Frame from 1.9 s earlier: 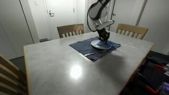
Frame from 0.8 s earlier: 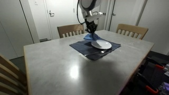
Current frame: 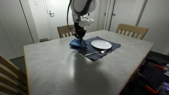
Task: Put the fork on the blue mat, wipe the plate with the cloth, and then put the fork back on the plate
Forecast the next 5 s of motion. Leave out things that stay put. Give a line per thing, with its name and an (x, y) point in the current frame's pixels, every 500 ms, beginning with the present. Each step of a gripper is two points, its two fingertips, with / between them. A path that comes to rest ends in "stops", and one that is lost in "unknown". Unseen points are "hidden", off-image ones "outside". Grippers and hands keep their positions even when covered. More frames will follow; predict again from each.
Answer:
gripper: (81, 42)/(81, 42) (81, 44)/(80, 45) (82, 44)/(79, 46) (82, 39)/(78, 42) (84, 39)/(82, 41) (85, 41)/(86, 43) (85, 40)/(86, 43) (85, 41)/(87, 44) (88, 41)/(92, 44) (92, 43)/(96, 46) (92, 44)/(97, 47)

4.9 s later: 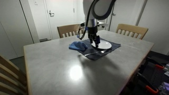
silver fork: (97, 53) (97, 53) (97, 53) (97, 53) (97, 53) (98, 54) (99, 54) (99, 52) (100, 50) (100, 52) (100, 55)
gripper: (91, 44)/(97, 47) (92, 44)/(97, 48) (94, 47)/(100, 51) (96, 50)/(102, 55) (98, 53)/(102, 56) (100, 54)/(101, 56) (100, 55)/(101, 55) (101, 53)/(101, 54) (101, 50)/(102, 51) (101, 52)/(102, 52) (102, 54)/(104, 56)

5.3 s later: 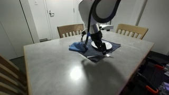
gripper: (100, 51)/(104, 54) (99, 51)/(104, 55) (104, 54)/(106, 56) (102, 52)/(106, 55) (101, 52)/(106, 56) (100, 53)/(103, 57) (99, 52)/(102, 58) (98, 52)/(99, 59) (97, 53)/(98, 58) (97, 51)/(99, 58) (97, 53)/(99, 57)

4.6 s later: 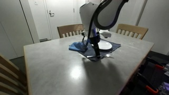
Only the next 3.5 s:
silver fork: (100, 56) (100, 55) (99, 55) (99, 52) (99, 49) (99, 46) (100, 45) (100, 46)
gripper: (97, 51)/(99, 58) (98, 53)/(99, 57) (98, 54)/(98, 55) (98, 54)/(99, 55) (98, 50)/(98, 51) (98, 45)/(99, 46) (98, 45)/(99, 45) (99, 46)/(99, 47)

